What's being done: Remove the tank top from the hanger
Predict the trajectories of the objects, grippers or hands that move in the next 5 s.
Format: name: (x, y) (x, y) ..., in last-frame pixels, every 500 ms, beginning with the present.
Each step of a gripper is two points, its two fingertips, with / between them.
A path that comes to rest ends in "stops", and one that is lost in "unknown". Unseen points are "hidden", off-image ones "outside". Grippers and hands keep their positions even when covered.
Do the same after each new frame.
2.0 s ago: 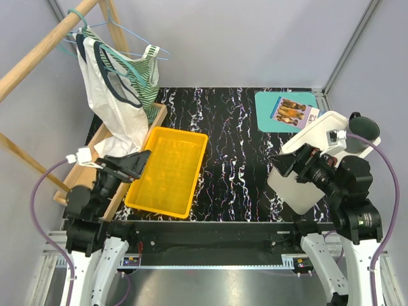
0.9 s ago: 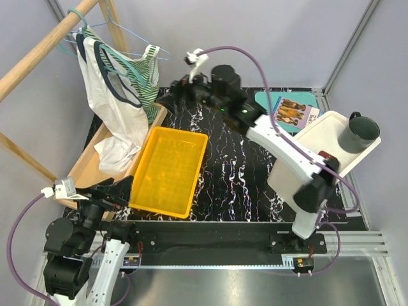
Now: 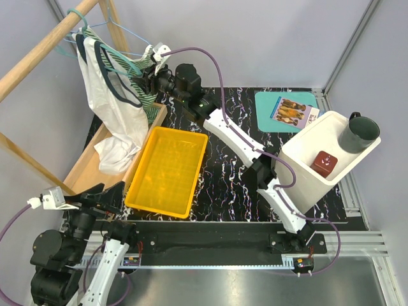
white tank top with navy trim: (114, 108) (112, 109) (109, 111) (106, 111) (116, 116) (124, 129) (131, 147) (132, 157) (133, 162) (133, 167) (129, 170)
teal plastic hanger: (96, 51) (89, 52) (84, 59) (81, 60) (100, 78) (115, 97) (124, 120) (126, 134) (125, 140) (121, 145) (116, 148)
robot's left gripper: (103, 183)/(122, 181) (102, 184)/(121, 181) (99, 182)/(118, 179) (102, 178)/(121, 175) (98, 164)/(119, 162) (85, 130)/(104, 130) (111, 117)/(120, 114) (102, 109)/(112, 101) (120, 106)/(121, 105) (111, 116)/(112, 115) (99, 119)/(100, 118)
robot's right gripper: (131, 79)/(136, 73) (123, 78)/(125, 76) (119, 85)/(121, 82) (119, 82)/(121, 79) (142, 99)/(144, 97) (169, 118)/(171, 115) (178, 137)/(179, 134) (178, 147)/(179, 144) (177, 153)/(177, 150) (176, 149)/(187, 139) (163, 135)/(186, 123)

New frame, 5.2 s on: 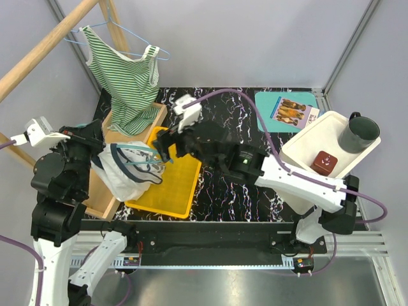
white tank top with navy trim: (127, 171) (125, 171) (122, 172) (121, 172) (128, 174) (135, 175) (138, 175) (136, 175) (136, 176) (143, 172) (155, 164)
teal plastic hanger: (113, 149) (111, 151) (109, 154) (107, 158) (108, 158) (110, 160) (119, 147) (122, 146) (124, 148) (139, 141) (156, 128)
robot's left gripper: (96, 121)/(98, 120) (96, 123)/(97, 122) (94, 125)/(96, 124) (92, 128)/(94, 127) (91, 129)/(92, 128) (89, 128)/(90, 127) (108, 114)/(109, 113) (115, 115)/(117, 114) (126, 118)/(128, 118) (127, 128)/(144, 135) (137, 150)/(155, 156)
robot's right gripper: (152, 142)/(175, 127) (111, 173)/(125, 154) (109, 177)/(120, 161) (118, 166)/(118, 166) (162, 167)/(162, 167) (179, 181)/(179, 181) (170, 190)/(186, 173) (175, 183)/(190, 162) (155, 178)/(162, 169) (171, 172)/(172, 171) (188, 162)/(189, 161)

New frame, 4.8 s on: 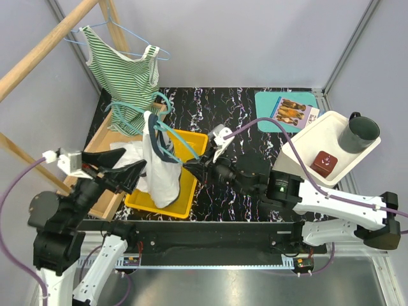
white tank top with navy trim: (153, 164) (158, 164) (157, 163) (147, 148) (153, 124) (171, 145) (169, 137) (168, 141) (171, 164) stops
teal plastic hanger: (154, 128) (160, 130) (175, 133) (216, 127) (241, 119) (242, 119) (244, 120) (241, 122) (225, 127) (194, 135) (166, 139)
robot's left gripper: (125, 148)/(145, 158) (146, 152)/(158, 156) (148, 148)/(148, 148) (125, 114)/(125, 114) (134, 66)/(134, 66) (142, 57)/(142, 57) (146, 48)/(146, 48) (154, 105)/(154, 105) (156, 158)/(156, 158) (144, 171)/(159, 162) (148, 158)/(162, 158)
robot's right gripper: (185, 163)/(186, 162) (189, 166)/(191, 164) (202, 175)/(203, 174) (240, 183)/(241, 181) (261, 165)/(262, 164) (262, 165)/(263, 164) (265, 165)/(267, 164) (261, 167)/(262, 165) (247, 168)/(249, 167) (216, 170)/(218, 169) (184, 165)/(186, 163)

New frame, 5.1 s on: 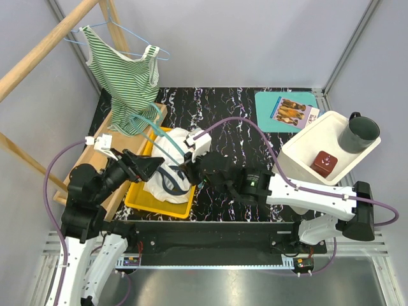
teal plastic hanger: (161, 139) (149, 140) (139, 141) (127, 127) (115, 97) (103, 61) (91, 60) (79, 73) stops
robot's left gripper: (151, 156)/(163, 157) (168, 157)/(171, 154) (169, 156)/(170, 155) (163, 145)/(163, 145) (155, 91)/(155, 90) (126, 43)/(126, 42) (109, 43)/(109, 43) (109, 66)/(103, 50) (116, 95)/(116, 77) (136, 134)/(142, 125) (172, 148)/(175, 143)
robot's right gripper: (181, 166)/(183, 164) (172, 171)/(174, 170) (164, 173)/(165, 172) (169, 180)/(184, 166) (214, 173)/(231, 159) (219, 178)/(237, 163) (216, 177)/(235, 162) (210, 175)/(229, 160) (196, 156)/(217, 142) (184, 111)/(207, 98) (193, 127)/(215, 114)

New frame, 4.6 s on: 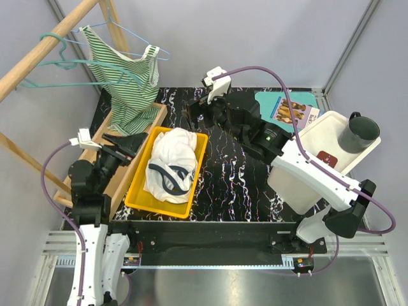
teal plastic hanger: (76, 70) (78, 73) (80, 75) (82, 78) (82, 79) (81, 79) (81, 78) (82, 76) (81, 75) stops
light blue wire hanger: (115, 38) (115, 38) (115, 38) (115, 38) (115, 38) (115, 38) (115, 37) (116, 36) (118, 36) (119, 35) (127, 42)
robot's left gripper: (140, 140)/(146, 133) (175, 140)/(177, 136) (179, 94)/(178, 88) (173, 71)/(172, 66) (163, 64)/(161, 59) (161, 53)/(159, 50) (161, 49)/(161, 47) (163, 48)/(163, 48) (165, 50)/(165, 50) (166, 46)/(166, 46) (172, 60)/(172, 60)
robot's right gripper: (183, 112)/(206, 98) (199, 129)/(221, 116) (222, 134)/(244, 120) (217, 137)/(239, 123) (217, 137)/(239, 123) (217, 138)/(239, 123) (219, 137)/(241, 123) (220, 138)/(242, 123) (220, 139)/(242, 125) (218, 139)/(240, 125) (216, 140)/(238, 126)

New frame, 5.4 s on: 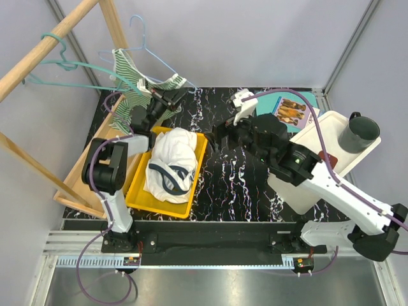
green striped tank top: (142, 97) (141, 102) (142, 108) (146, 113) (158, 109) (167, 96) (209, 81) (229, 145) (231, 156) (230, 160) (230, 162)
light blue wire hanger: (145, 59) (144, 66) (148, 73) (160, 87) (178, 85) (186, 62) (228, 43) (231, 107) (240, 125) (239, 130) (240, 132)
robot's left gripper: (186, 87)/(186, 87) (184, 101)/(184, 100) (192, 112)/(192, 112) (196, 128)/(196, 128) (194, 133)/(193, 131) (176, 149)/(181, 151) (163, 132)/(168, 137) (193, 122)/(203, 126) (193, 105)/(206, 108) (199, 106)/(213, 108) (201, 107)/(213, 109)
robot's right gripper: (205, 133)/(227, 120) (185, 106)/(205, 95) (178, 109)/(189, 102) (184, 118)/(188, 116) (196, 116)/(196, 116) (206, 99)/(206, 99) (244, 82)/(244, 82) (256, 145)/(256, 145) (264, 162)/(264, 162) (263, 167)/(263, 167) (264, 168)/(264, 168)

